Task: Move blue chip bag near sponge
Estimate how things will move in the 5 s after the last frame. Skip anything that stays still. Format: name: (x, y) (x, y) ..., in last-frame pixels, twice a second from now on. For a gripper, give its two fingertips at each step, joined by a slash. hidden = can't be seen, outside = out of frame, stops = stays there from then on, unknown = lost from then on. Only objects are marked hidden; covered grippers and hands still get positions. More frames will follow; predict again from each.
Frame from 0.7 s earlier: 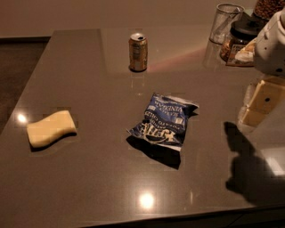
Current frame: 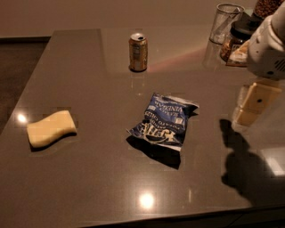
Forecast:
blue chip bag: (164, 121) (164, 121) (164, 121) (161, 115) (158, 109) (153, 106) (143, 106) (121, 107) (100, 112) (84, 117) (80, 121)
robot gripper: (238, 130)/(242, 91) (217, 133)/(218, 97) (196, 136)/(194, 103) (182, 129)/(181, 106) (168, 122)/(167, 109) (157, 116)/(157, 111) (149, 113)/(149, 108) (132, 108)/(130, 104) (113, 110)/(110, 105) (97, 115)/(94, 109) (88, 122)/(86, 111)

